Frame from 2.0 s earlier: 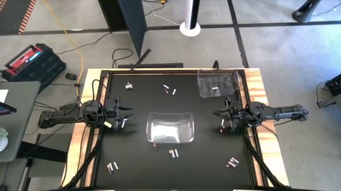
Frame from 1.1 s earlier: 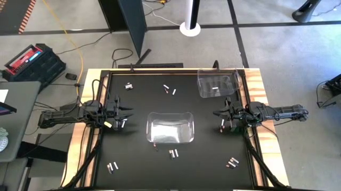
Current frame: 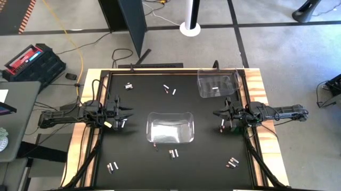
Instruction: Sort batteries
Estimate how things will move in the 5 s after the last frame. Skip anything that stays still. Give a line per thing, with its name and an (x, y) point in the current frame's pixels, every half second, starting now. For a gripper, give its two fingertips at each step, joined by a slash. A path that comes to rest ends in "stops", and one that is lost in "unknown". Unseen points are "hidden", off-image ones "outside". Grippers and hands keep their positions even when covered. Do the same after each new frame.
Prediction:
right gripper: (213, 112)/(213, 114) (213, 112)/(213, 114) (213, 112)/(213, 114) (213, 112)/(213, 114) (213, 112)/(213, 113) (213, 112)/(213, 113) (214, 111)/(214, 113) (222, 104)/(222, 105) (227, 97)/(227, 98) (231, 103)/(232, 105) (233, 113)/(234, 115)

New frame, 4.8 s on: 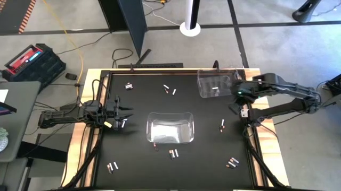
white battery: (223, 123) (223, 123) (223, 123) (223, 123) (222, 123) (221, 124) (219, 126) (216, 128) (211, 129) (207, 130) (204, 131)
black and copper battery: (221, 129) (221, 129) (221, 129) (221, 129) (220, 129) (219, 129) (217, 130) (215, 130) (209, 131) (205, 132) (201, 132)
right gripper: (234, 111)/(236, 114) (230, 115)/(231, 117) (225, 118)/(226, 121) (222, 120)/(223, 124) (222, 121)/(223, 125) (222, 121)/(223, 125) stops

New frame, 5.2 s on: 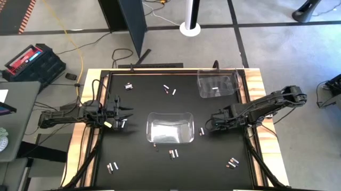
right gripper: (224, 123)/(225, 128) (224, 124)/(225, 128) (224, 124)/(225, 127) (223, 124)/(224, 127) (224, 121)/(225, 124) (219, 112)/(220, 115) (218, 88)/(217, 91) (214, 75)/(213, 78) (210, 81)/(209, 84) (210, 85)/(210, 88) (211, 84)/(210, 88)

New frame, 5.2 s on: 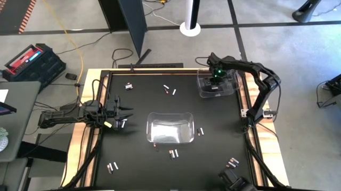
right gripper: (211, 83)/(210, 88) (214, 77)/(211, 81) (221, 77)/(219, 81) (231, 84)/(228, 88) (236, 96)/(234, 100) (226, 107)/(225, 112) (208, 119)/(209, 125) (201, 127)/(204, 132) (201, 129)/(204, 134) (201, 130)/(203, 133) (203, 128)/(204, 131)

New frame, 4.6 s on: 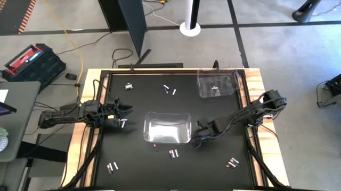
white battery: hidden hidden (207, 120) hidden hidden (167, 129) (166, 134) hidden hidden hidden (168, 135)
right gripper: (201, 130)/(203, 133) (203, 127)/(204, 131) (205, 122)/(207, 125) (194, 119)/(195, 123) (173, 120)/(173, 124) (167, 127)/(168, 131) (166, 132)/(167, 135) (166, 132)/(167, 136) (166, 132)/(167, 136) (166, 132)/(167, 136) (166, 126)/(166, 131)

